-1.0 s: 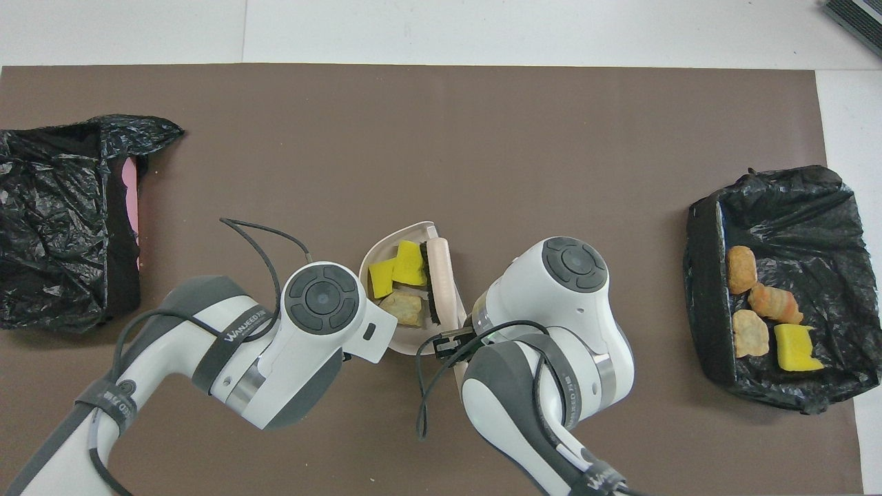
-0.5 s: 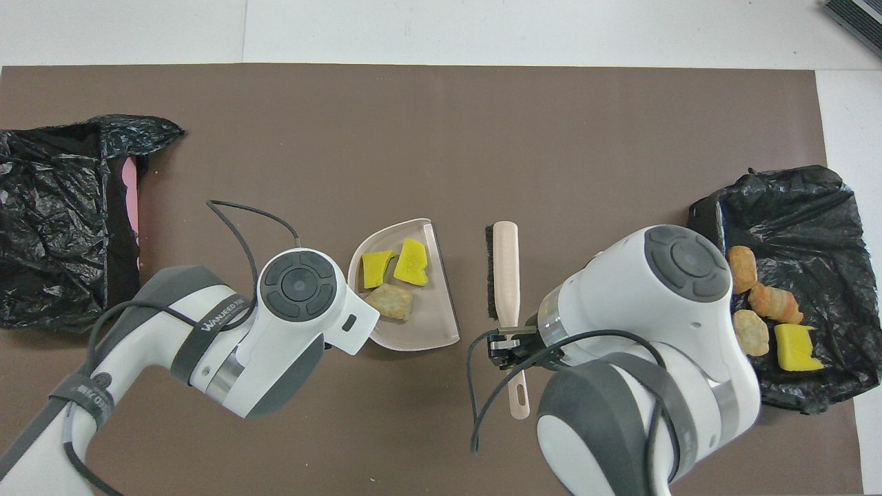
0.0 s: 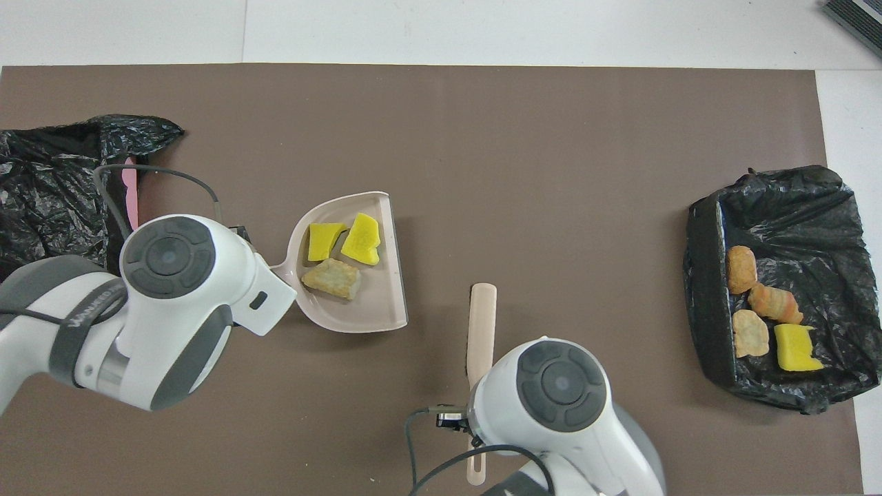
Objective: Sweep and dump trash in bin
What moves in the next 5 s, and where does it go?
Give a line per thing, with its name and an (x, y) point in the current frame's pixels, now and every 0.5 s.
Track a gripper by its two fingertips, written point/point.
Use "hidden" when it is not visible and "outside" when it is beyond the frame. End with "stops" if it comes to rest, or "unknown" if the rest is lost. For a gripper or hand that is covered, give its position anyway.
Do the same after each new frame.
beige dustpan: (342, 263) (221, 246) (74, 238) (9, 239) (3, 276) hidden hidden (14, 234) (82, 204) (208, 194) (331, 192)
beige hand brush: (480, 378) (456, 412) stops
yellow and green sponge piece: (361, 240) (245, 223) (94, 219) (4, 216) hidden (16, 240) (50, 242) (50, 242) (50, 242) hidden (50, 242)
small yellow sponge piece: (324, 240) (205, 223) (68, 225) hidden hidden hidden hidden hidden (22, 262) hidden (22, 262)
tan bread piece: (332, 280) (217, 266) (76, 265) (1, 263) hidden (17, 287) (57, 292) (57, 292) (57, 292) hidden (57, 292)
robot's left gripper: (251, 286)/(249, 267) (120, 274)/(117, 254) outside outside outside outside outside outside outside (159, 270)/(140, 259) (324, 266)/(305, 263)
robot's right gripper: (487, 425)/(470, 424) (468, 461)/(452, 462) (463, 466)/(447, 466) (466, 461)/(445, 462) (485, 390)/(430, 387) (561, 306)/(505, 295) (606, 269)/(544, 254) (714, 225)/(642, 215) (871, 236)/(789, 229) outside/(810, 237) outside/(812, 237)

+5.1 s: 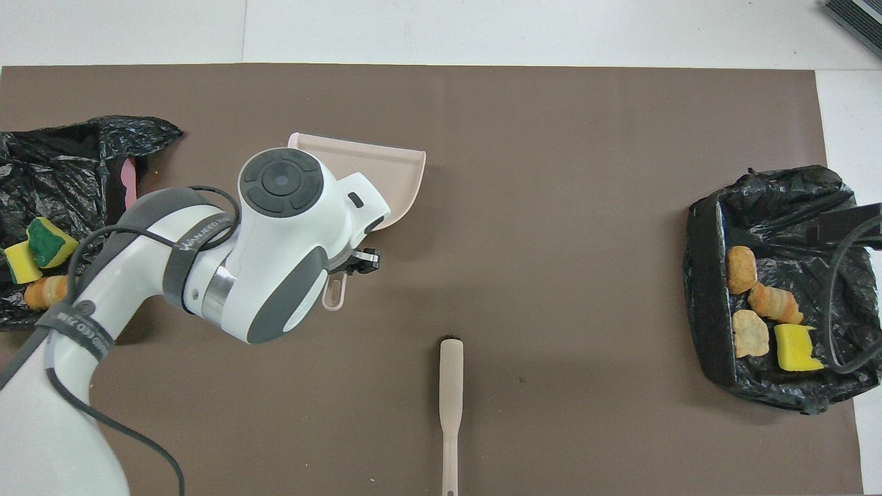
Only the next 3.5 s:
beige dustpan: (356, 192) (414, 195) (439, 194) stops
robot's left gripper: (349, 266)/(330, 264) (426, 264)/(408, 264) (449, 256)/(432, 256) (467, 250)/(417, 251) (408, 227)/(347, 227) (253, 219)/(175, 222) (96, 238)/(7, 230) (50, 242)/outside
robot's right gripper: outside/(814, 237) outside/(812, 252) outside/(808, 258) outside/(804, 260) outside/(802, 263) stops

